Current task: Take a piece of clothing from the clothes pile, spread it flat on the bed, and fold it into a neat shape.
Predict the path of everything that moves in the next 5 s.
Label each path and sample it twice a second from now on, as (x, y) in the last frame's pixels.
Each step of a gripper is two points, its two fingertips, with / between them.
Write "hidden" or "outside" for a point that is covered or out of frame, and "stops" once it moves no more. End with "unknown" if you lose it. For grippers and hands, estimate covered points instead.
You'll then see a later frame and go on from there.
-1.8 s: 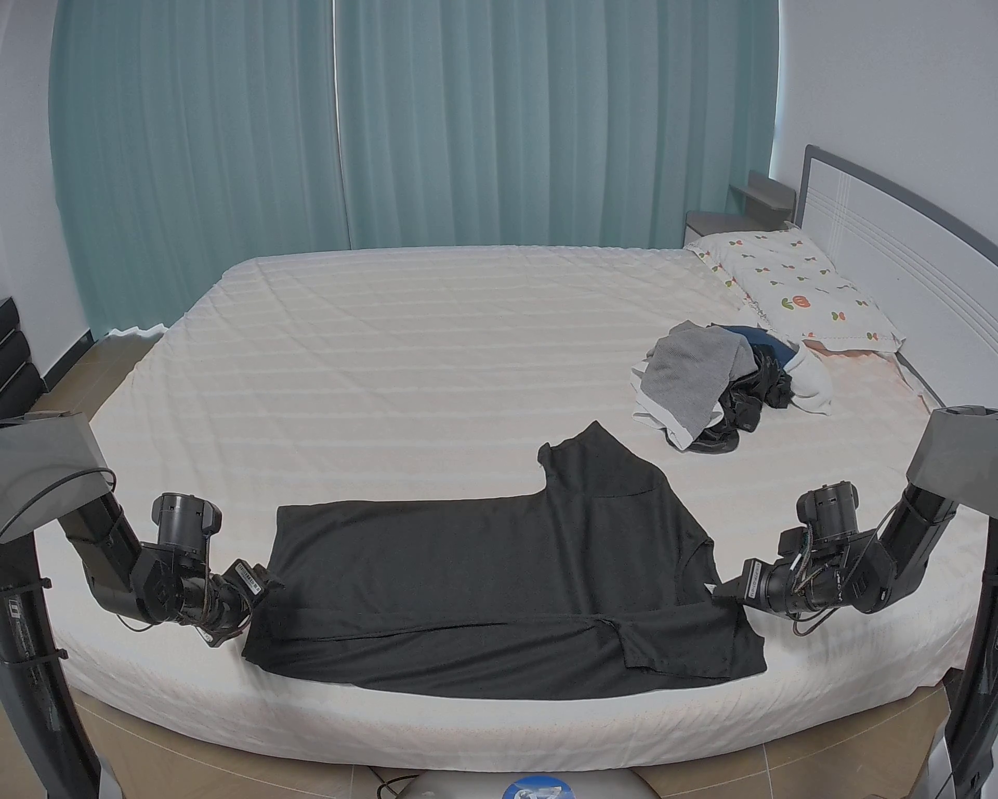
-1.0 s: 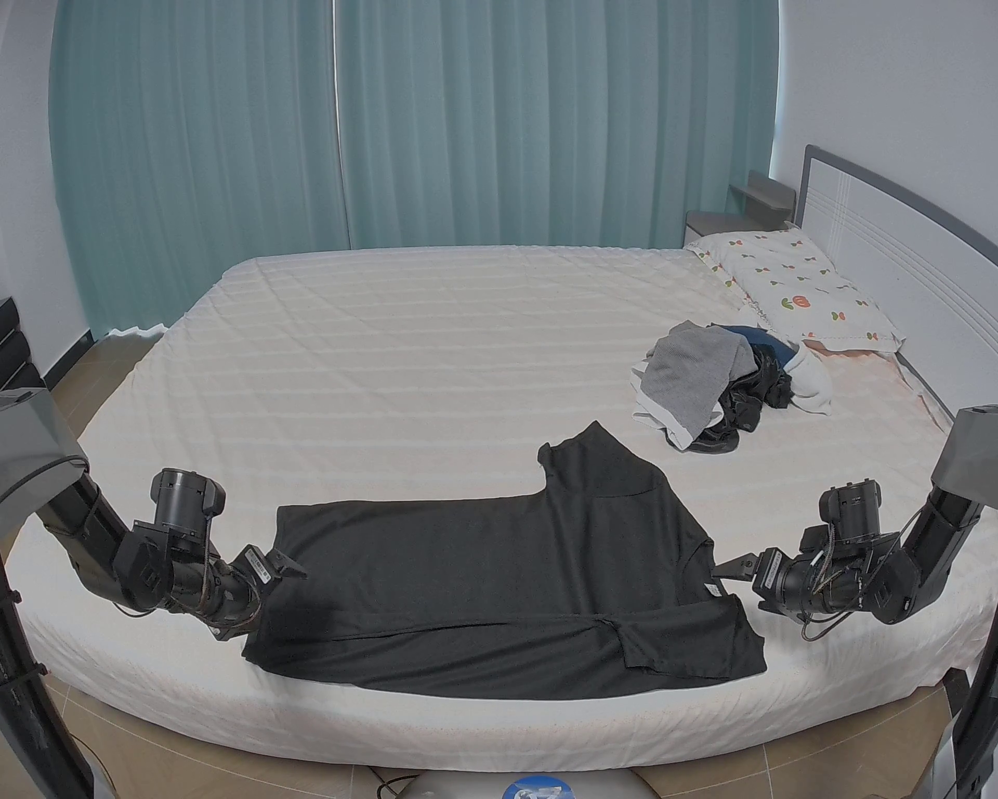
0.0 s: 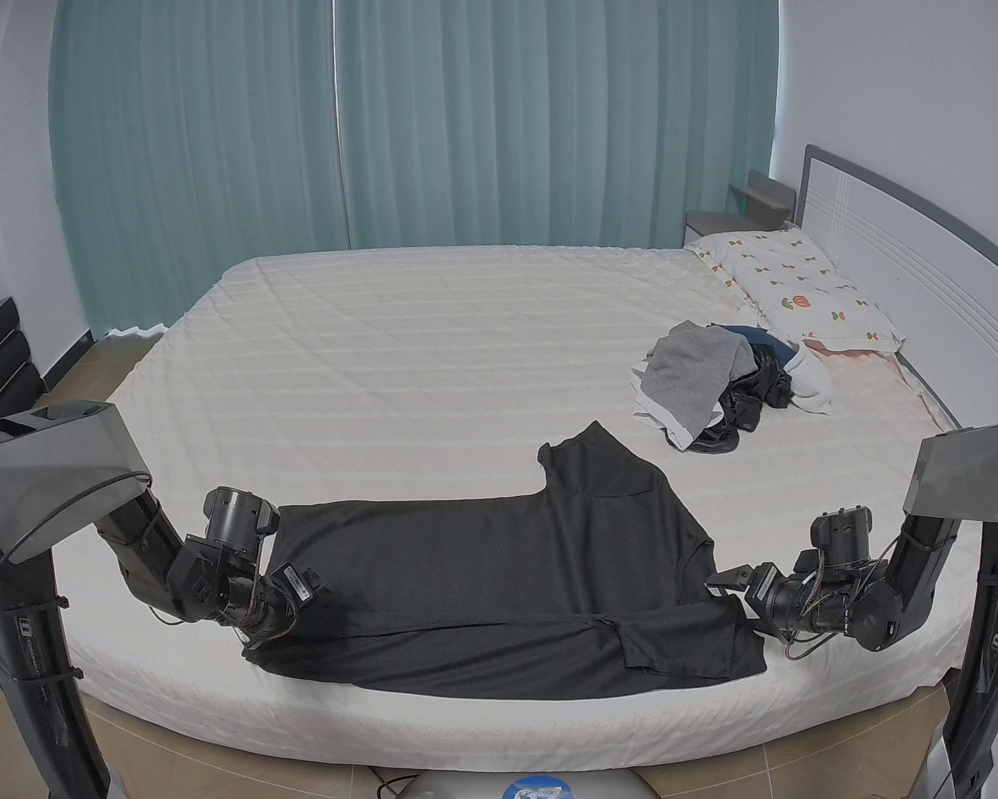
robot's left gripper: (277, 631)/(330, 590) (290, 622)/(306, 611) (282, 602)/(285, 599) (270, 609)/(273, 606) (270, 613)/(273, 610) (269, 613)/(272, 611) (265, 614)/(268, 611) (263, 608)/(276, 592) (253, 617)/(289, 561) (265, 603)/(299, 543) (260, 573)/(292, 516)
robot's right gripper: (712, 577)/(749, 617) (712, 579)/(749, 619) (708, 571)/(745, 610) (695, 582)/(741, 605) (689, 583)/(736, 603) (705, 594)/(713, 597) (708, 579)/(711, 580) (705, 572)/(708, 573) stops

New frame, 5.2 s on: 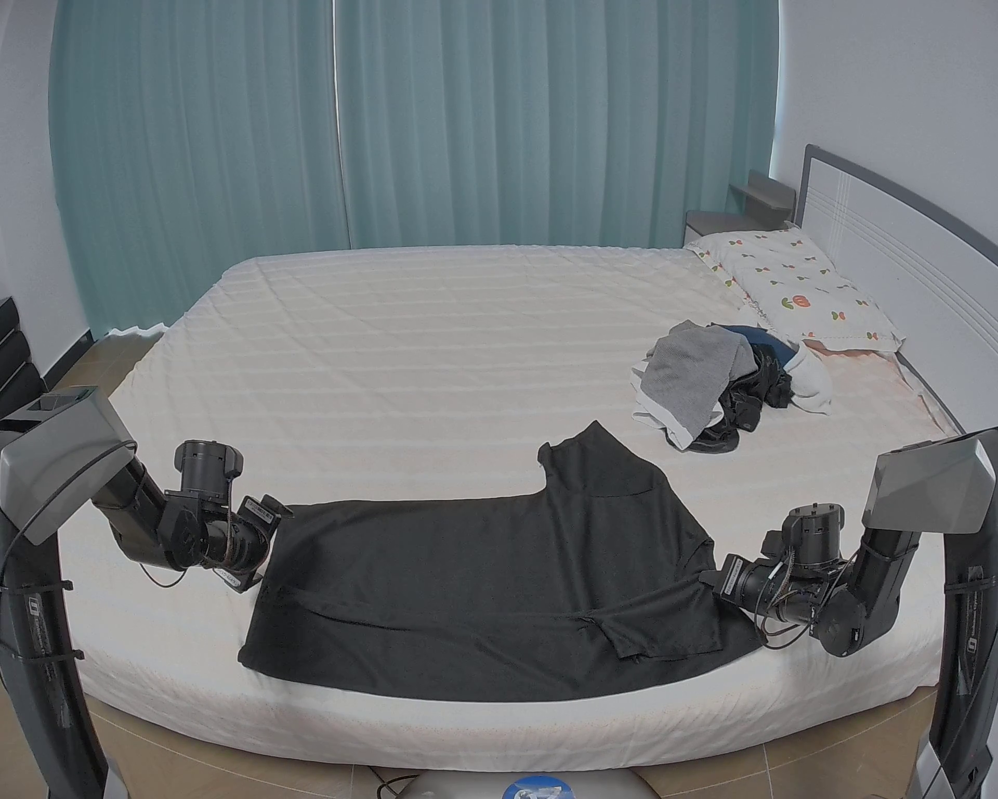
black t-shirt: (511, 584) (511, 584) (511, 584) (511, 584) (511, 584) (511, 584) (511, 582) (511, 576) (511, 570) (511, 564) (511, 560)
robot's left gripper: (260, 574)/(288, 515) (259, 594)/(294, 540) (288, 600)/(326, 545) (275, 585)/(313, 533) (260, 592)/(296, 540) (245, 595)/(277, 540) (243, 624)/(281, 575) (251, 631)/(291, 583) (246, 660)/(286, 612) (241, 657)/(282, 610) (248, 643)/(292, 598)
robot's right gripper: (704, 571)/(707, 572) (704, 572)/(707, 573) (703, 571)/(705, 573) (703, 570)/(706, 572) (704, 571)/(706, 572) (690, 555)/(734, 577) (720, 559)/(757, 596) (721, 570)/(749, 613) (720, 579)/(747, 624) (715, 587)/(743, 631) (711, 591)/(740, 635)

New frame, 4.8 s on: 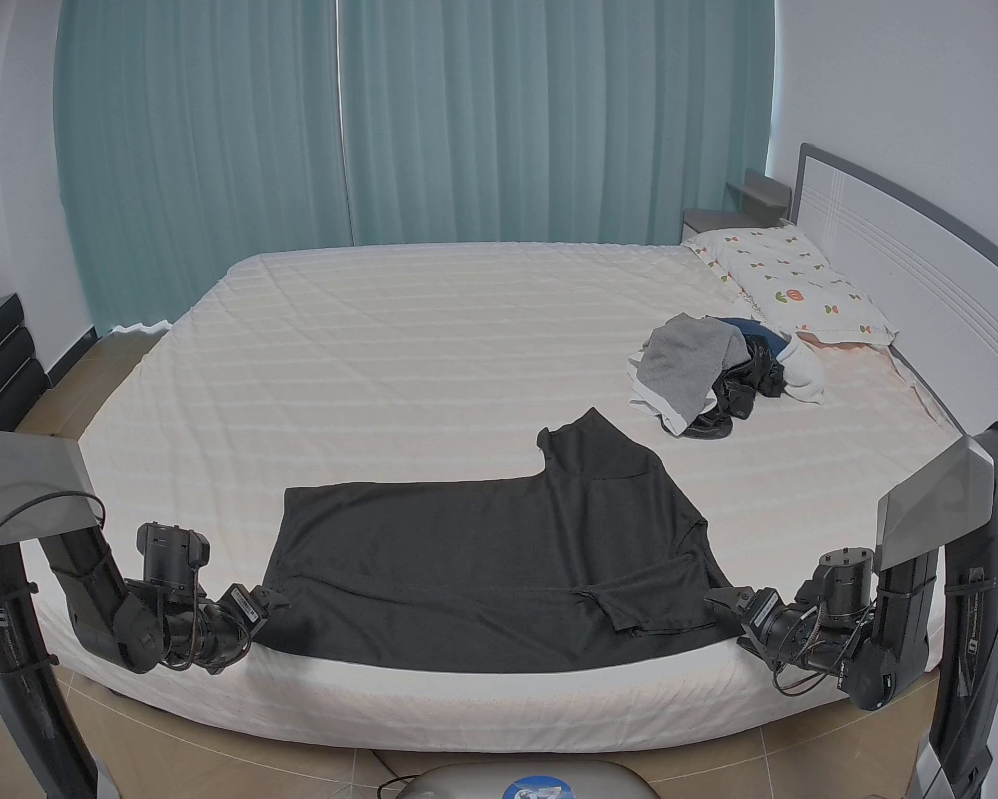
black t-shirt: (511, 560) (511, 560) (511, 560) (511, 560) (511, 561) (509, 564) (508, 565) (508, 569) (507, 592) stops
robot's left gripper: (244, 648)/(286, 602) (254, 643)/(296, 601) (271, 623)/(274, 620) (270, 622)/(272, 619) (257, 621)/(259, 618) (250, 624)/(255, 619) (233, 642)/(272, 594) (217, 617)/(252, 564) stops
robot's right gripper: (712, 591)/(741, 635) (707, 595)/(738, 638) (700, 603)/(737, 642) (704, 603)/(724, 622) (720, 620)/(723, 622) (713, 632)/(720, 637) (705, 588)/(745, 624) (715, 581)/(755, 617) (720, 594)/(767, 624) (717, 602)/(764, 631) (724, 598)/(771, 628)

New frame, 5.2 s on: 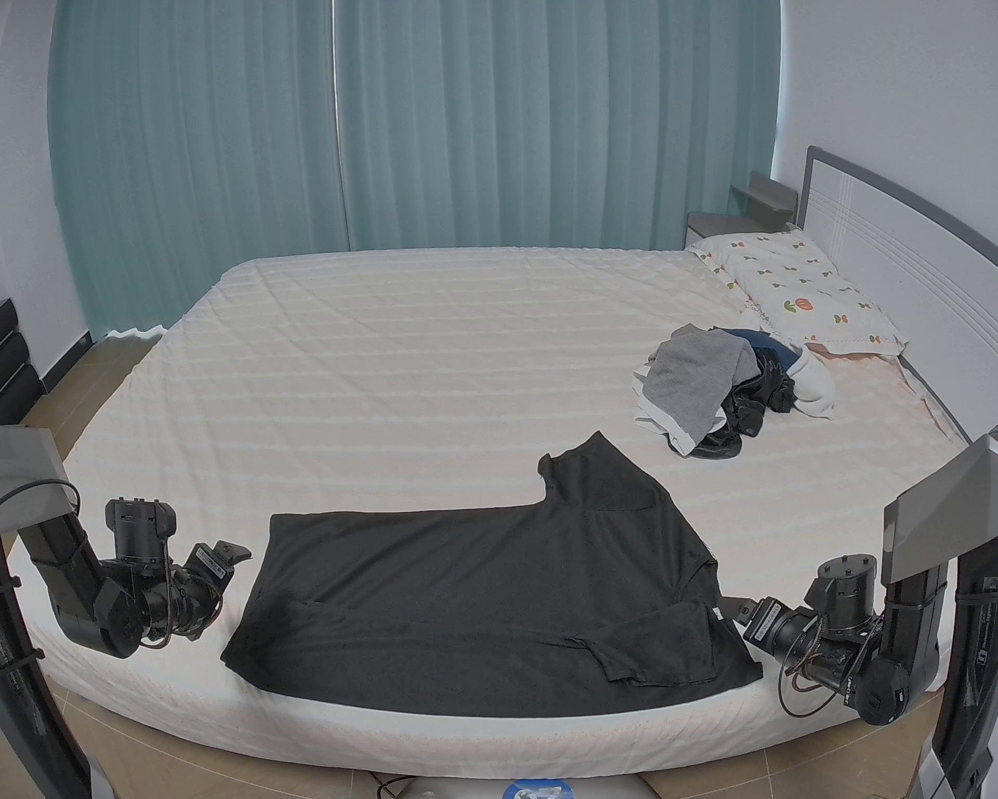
black t-shirt: (507, 596) (507, 610) (507, 620) (507, 620) (507, 620) (507, 620) (507, 620) (507, 620) (507, 619) (504, 613) (499, 605)
robot's left gripper: (216, 608)/(247, 552) (227, 585)/(259, 529) (247, 544)/(291, 504) (257, 539)/(302, 505) (280, 530)/(285, 527) (279, 524)/(281, 522) (278, 521)/(280, 519) (276, 521)/(279, 519) (275, 520)/(277, 517) (260, 502)/(262, 499) (254, 499)/(256, 496)
robot's right gripper: (725, 597)/(771, 627) (723, 599)/(769, 630) (722, 604)/(768, 634) (720, 611)/(766, 640) (723, 602)/(768, 632) (698, 530)/(745, 561) (658, 459)/(705, 487) (641, 473)/(687, 497) (660, 492)/(663, 493) (678, 464)/(680, 465) (686, 460)/(688, 461)

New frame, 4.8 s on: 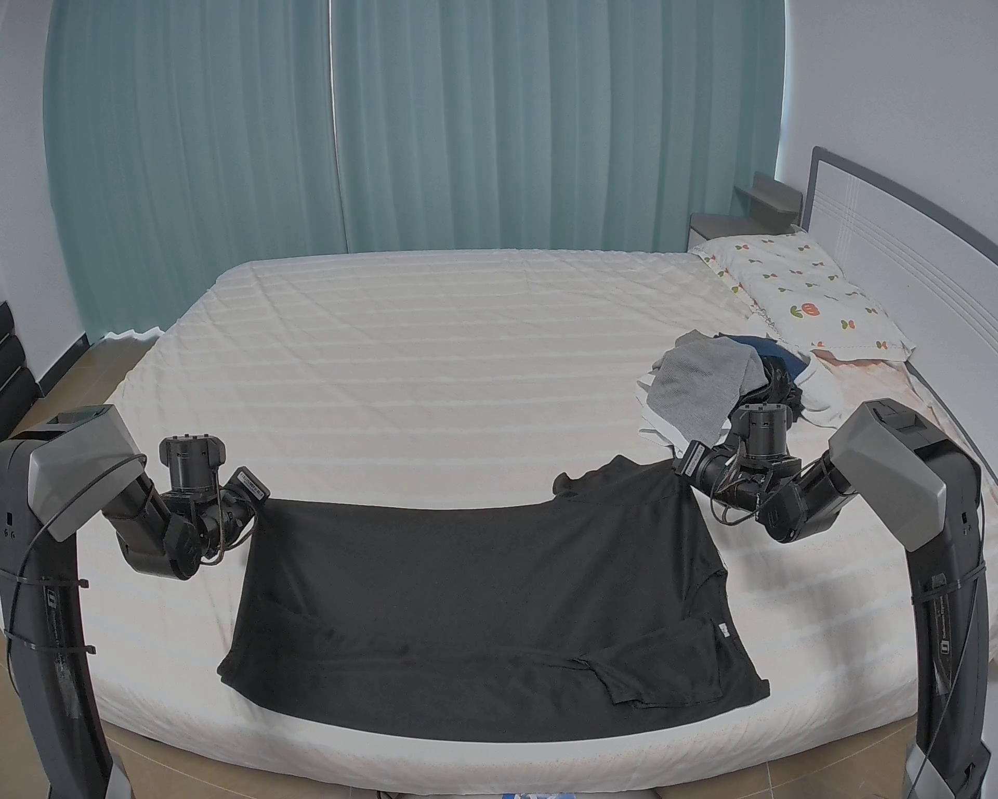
black t-shirt: (499, 605) (499, 605) (496, 617) (496, 637) (496, 651) stops
robot's left gripper: (254, 498)/(256, 495) (249, 503)/(251, 500) (241, 507)/(243, 505) (236, 540)/(238, 538) (240, 592)/(244, 591) (244, 612)/(249, 611) (209, 615)/(261, 592) (220, 574)/(264, 537) (250, 575)/(293, 538) (257, 580)/(299, 543) (271, 563)/(273, 561)
robot's right gripper: (682, 457)/(685, 459) (692, 465)/(694, 467) (703, 490)/(706, 491) (716, 547)/(718, 548) (720, 599)/(723, 600) (715, 620)/(722, 621) (703, 594)/(752, 606) (707, 565)/(753, 590) (699, 550)/(742, 584) (695, 543)/(735, 580) (690, 542)/(731, 578)

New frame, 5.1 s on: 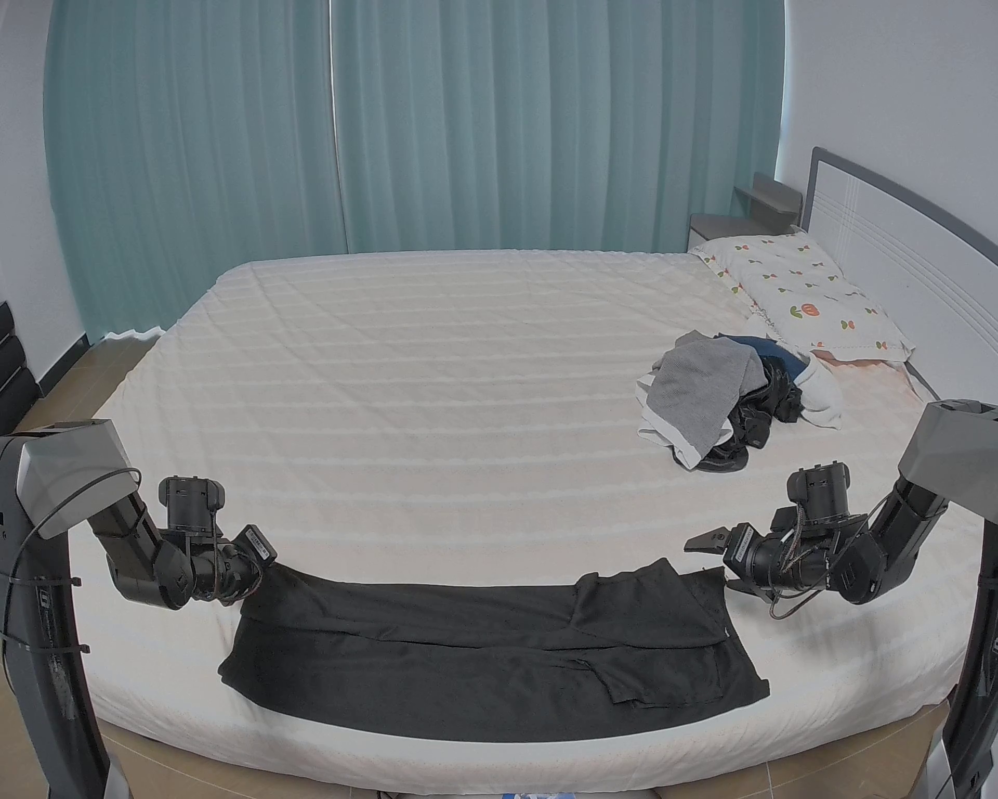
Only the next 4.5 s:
black t-shirt: (496, 654) (496, 651) (497, 649) (497, 648) (496, 648) (496, 648) (496, 643) (496, 628) (497, 612) (497, 613)
robot's left gripper: (270, 561)/(272, 559) (267, 562)/(269, 559) (261, 563)/(263, 560) (256, 564)/(258, 562) (244, 580)/(273, 547) (230, 581)/(267, 536) (214, 581)/(250, 534) (216, 581)/(251, 532) (223, 582)/(260, 533) (234, 583)/(271, 534)
robot's right gripper: (689, 541)/(730, 577) (687, 545)/(727, 580) (716, 556)/(718, 558) (723, 546)/(725, 548) (705, 538)/(737, 575) (717, 526)/(755, 571) (721, 511)/(758, 557) (708, 507)/(750, 547) (659, 526)/(704, 553) (655, 552)/(679, 562)

